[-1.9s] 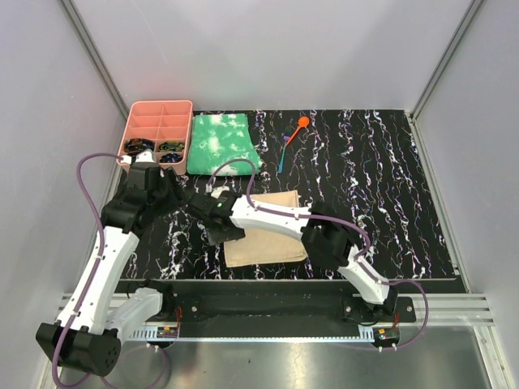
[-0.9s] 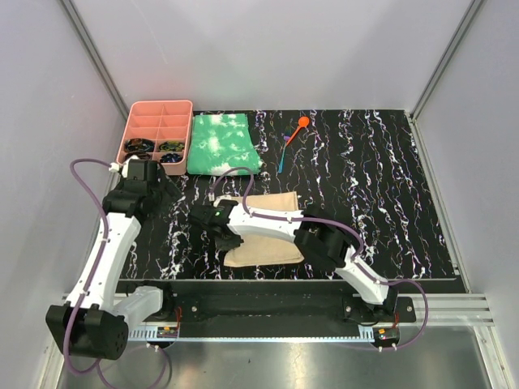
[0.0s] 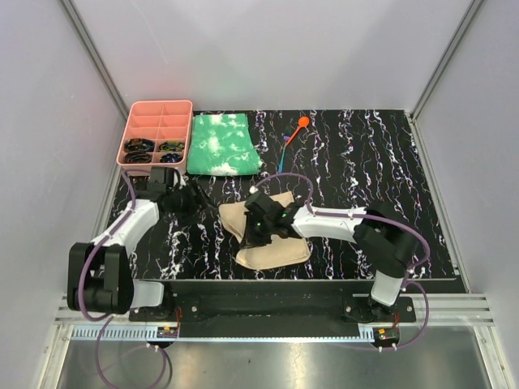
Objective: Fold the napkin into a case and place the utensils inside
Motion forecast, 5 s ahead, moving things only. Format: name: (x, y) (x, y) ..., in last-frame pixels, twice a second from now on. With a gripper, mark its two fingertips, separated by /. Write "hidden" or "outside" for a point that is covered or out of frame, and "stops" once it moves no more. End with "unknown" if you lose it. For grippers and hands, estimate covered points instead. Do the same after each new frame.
beige cloth napkin: (268, 231) (271, 232) (271, 231) (270, 232) (270, 233) (274, 235) (282, 233) (286, 233) stops
left gripper: (213, 203)/(202, 214) (229, 210)/(217, 217) (235, 213)/(221, 220) (233, 215)/(226, 218) (231, 213)/(227, 213) (240, 209)/(236, 210) (252, 208)/(248, 209) (257, 206)/(253, 207) stops
right gripper: (242, 247)/(248, 246) (245, 249)/(250, 248) (244, 244)/(249, 245) (244, 249)/(249, 250) (246, 252)/(251, 253) (255, 254)/(260, 254) (267, 252)/(273, 253) (273, 256)/(282, 257) (276, 258)/(290, 257) (278, 262)/(289, 260) (274, 229)/(285, 231)

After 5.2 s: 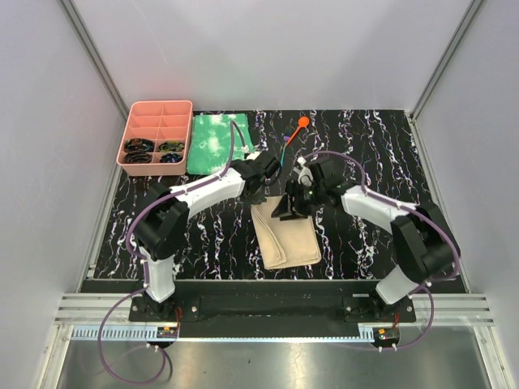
left gripper: (259, 205)/(255, 206) (259, 206)/(255, 206) (262, 205)/(257, 206) (265, 204)/(261, 204) (267, 203)/(263, 203) (270, 203)/(266, 203) (275, 204)/(271, 204) (280, 204)/(273, 206) (276, 205)/(269, 207) (271, 205)/(266, 208) (279, 208)/(273, 210)
right gripper: (272, 216)/(284, 220) (268, 208)/(281, 209) (267, 204)/(280, 204) (270, 205)/(282, 204) (274, 203)/(286, 202) (275, 205)/(287, 203) (283, 200)/(294, 200) (289, 214)/(297, 216) (288, 216)/(296, 220) stops

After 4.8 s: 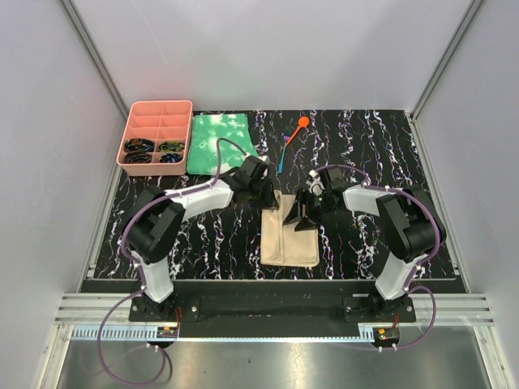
left gripper: (277, 207)/(272, 209) (281, 210)/(275, 211) (284, 210)/(278, 212) (285, 213)/(277, 215) (287, 238)/(279, 239) (284, 254)/(275, 253) (285, 253)/(277, 253) (284, 242)/(276, 243) (280, 229)/(274, 230) (277, 229)/(272, 230) (277, 234)/(271, 234)
right gripper: (284, 224)/(296, 229) (285, 208)/(295, 214) (285, 200)/(293, 205) (286, 198)/(292, 201) (287, 198)/(293, 199) (287, 198)/(293, 199) (288, 195)/(293, 197) (287, 195)/(293, 197) (287, 196)/(292, 198) (286, 197)/(291, 200) (284, 192)/(289, 194)

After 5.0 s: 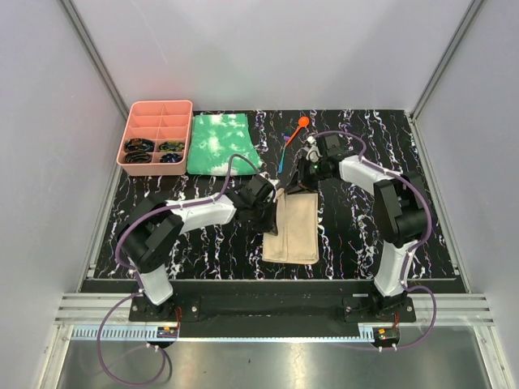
left gripper: (277, 233)/(272, 233) (275, 239)/(269, 239) (273, 244)/(267, 243) (272, 243)/(266, 243) (321, 232)/(312, 253) (329, 245)/(321, 261) (328, 251)/(320, 261) (321, 254)/(314, 259) (312, 254)/(307, 259) stops
right gripper: (285, 191)/(289, 194) (282, 196)/(287, 198) (277, 204)/(282, 206) (272, 212)/(277, 214) (336, 203)/(344, 216) (361, 211)/(371, 228) (361, 212)/(371, 230) (350, 212)/(360, 233) (330, 212)/(340, 234) (323, 212)/(330, 230) (322, 212)/(327, 223)

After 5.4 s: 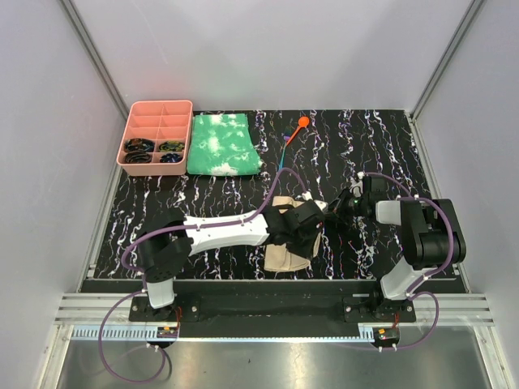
left gripper: (315, 255)/(310, 260) (302, 223)/(296, 233) (286, 215)/(280, 216) (288, 219)/(281, 219) (288, 220)/(282, 220) (284, 222)/(278, 222) (282, 228)/(277, 228) (278, 229)/(272, 229) (269, 220)/(264, 220) (261, 208)/(254, 208) (261, 203)/(254, 203)
right gripper: (323, 212)/(327, 219) (320, 212)/(324, 215) (313, 210)/(317, 213) (300, 210)/(304, 213) (292, 211)/(296, 214) (289, 211)/(294, 214) (286, 211)/(290, 214) (279, 214)/(284, 218) (277, 214)/(282, 218) (276, 211)/(282, 215) (277, 202)/(286, 204)

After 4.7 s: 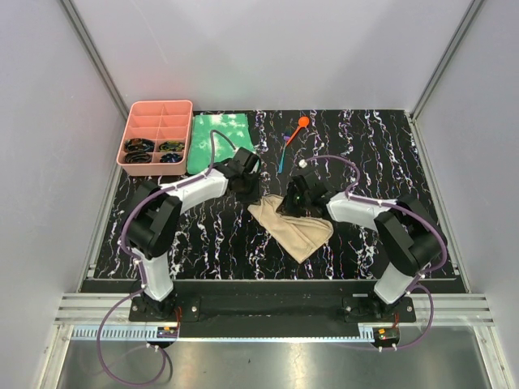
left gripper: (259, 203)/(252, 203) (262, 203)/(254, 203) (263, 204)/(256, 204) (264, 205)/(256, 204) (263, 204)/(256, 204) (264, 203)/(256, 202) (258, 209)/(251, 208) (257, 197)/(249, 201) (264, 191)/(257, 195) (265, 195)/(259, 198) (266, 200)/(259, 201)
right gripper: (277, 211)/(283, 214) (277, 197)/(287, 198) (278, 190)/(287, 191) (275, 187)/(281, 188) (270, 202)/(276, 204) (271, 205)/(277, 207) (268, 206)/(275, 207) (259, 211)/(271, 211) (257, 216)/(270, 217) stops

